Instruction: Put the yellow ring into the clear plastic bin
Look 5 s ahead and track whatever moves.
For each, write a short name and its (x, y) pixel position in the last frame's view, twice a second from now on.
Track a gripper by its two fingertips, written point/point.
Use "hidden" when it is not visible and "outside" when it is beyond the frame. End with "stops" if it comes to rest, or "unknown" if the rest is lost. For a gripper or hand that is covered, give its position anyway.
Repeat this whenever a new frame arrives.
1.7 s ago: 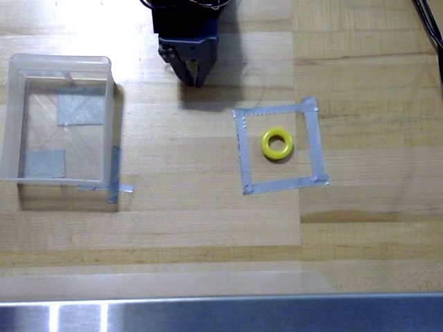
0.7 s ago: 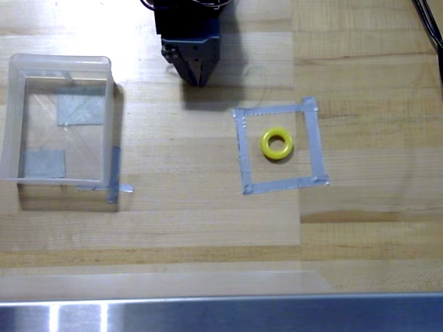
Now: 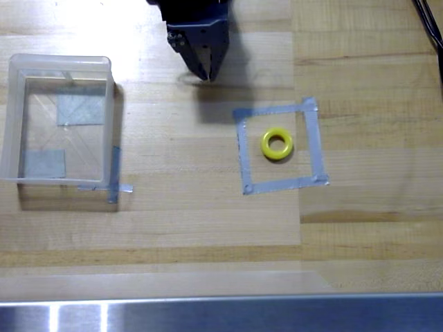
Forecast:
yellow ring: (277, 143) (277, 143) (277, 143) (277, 143) (277, 142) (278, 140) (280, 137) (283, 133) (246, 131) (199, 128) (147, 125)
gripper: (208, 80)/(208, 80) (232, 90)/(232, 90) (270, 116)/(266, 117) (280, 137)/(247, 139) (275, 142)/(241, 142) (273, 149)/(257, 149) (280, 145)/(275, 145) (276, 140)/(272, 140) (274, 134)/(270, 134) (232, 128)/(227, 128) (137, 130)/(133, 128)

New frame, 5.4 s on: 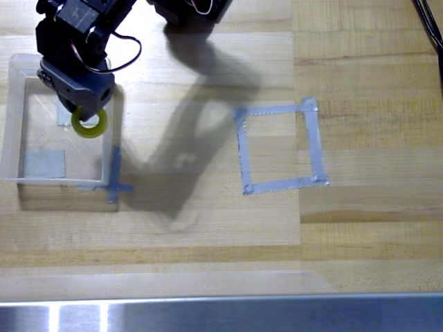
yellow ring: (89, 121) (64, 122) (62, 136) (53, 145) stops
gripper: (82, 124)/(78, 122) (57, 125)/(54, 122) (50, 143)/(48, 140) (45, 149)/(42, 147) (44, 149)/(31, 135) (37, 156)/(19, 140) (122, 132)/(111, 127) (197, 101)/(197, 101) (200, 83)/(200, 83) (200, 85)/(200, 85) (200, 90)/(200, 90)

